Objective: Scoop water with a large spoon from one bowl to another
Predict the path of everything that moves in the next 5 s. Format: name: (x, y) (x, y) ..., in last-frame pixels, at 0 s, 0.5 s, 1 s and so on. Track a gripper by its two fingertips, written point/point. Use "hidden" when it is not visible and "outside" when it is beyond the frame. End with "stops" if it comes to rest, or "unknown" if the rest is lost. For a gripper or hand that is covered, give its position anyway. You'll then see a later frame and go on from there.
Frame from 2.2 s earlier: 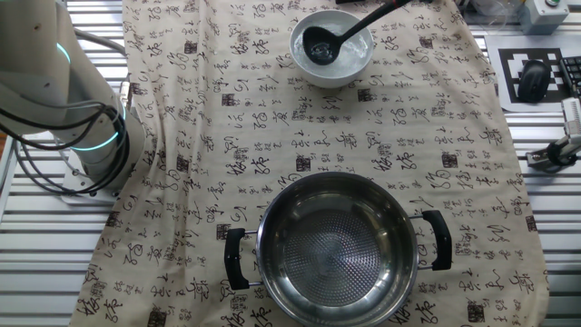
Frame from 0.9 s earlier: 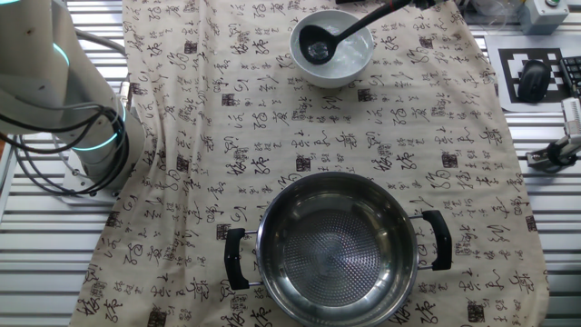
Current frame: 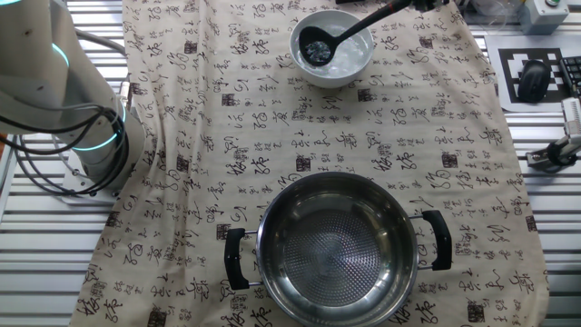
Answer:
gripper: outside/(410, 8) outside/(409, 8) outside/(409, 7) outside/(410, 6) outside/(409, 3) outside/(408, 0) stops

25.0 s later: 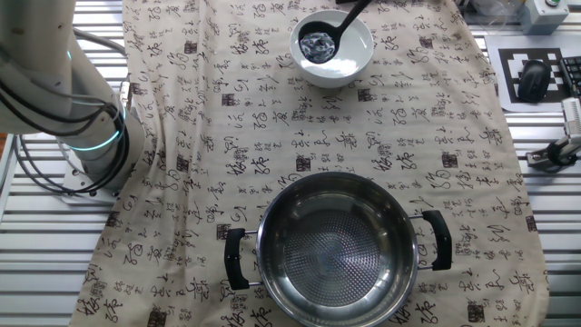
black ladle: (327, 33) (327, 33) (327, 33) (327, 33) (328, 33) (328, 34) (329, 34) (329, 35) (330, 39) (333, 43) (338, 46)

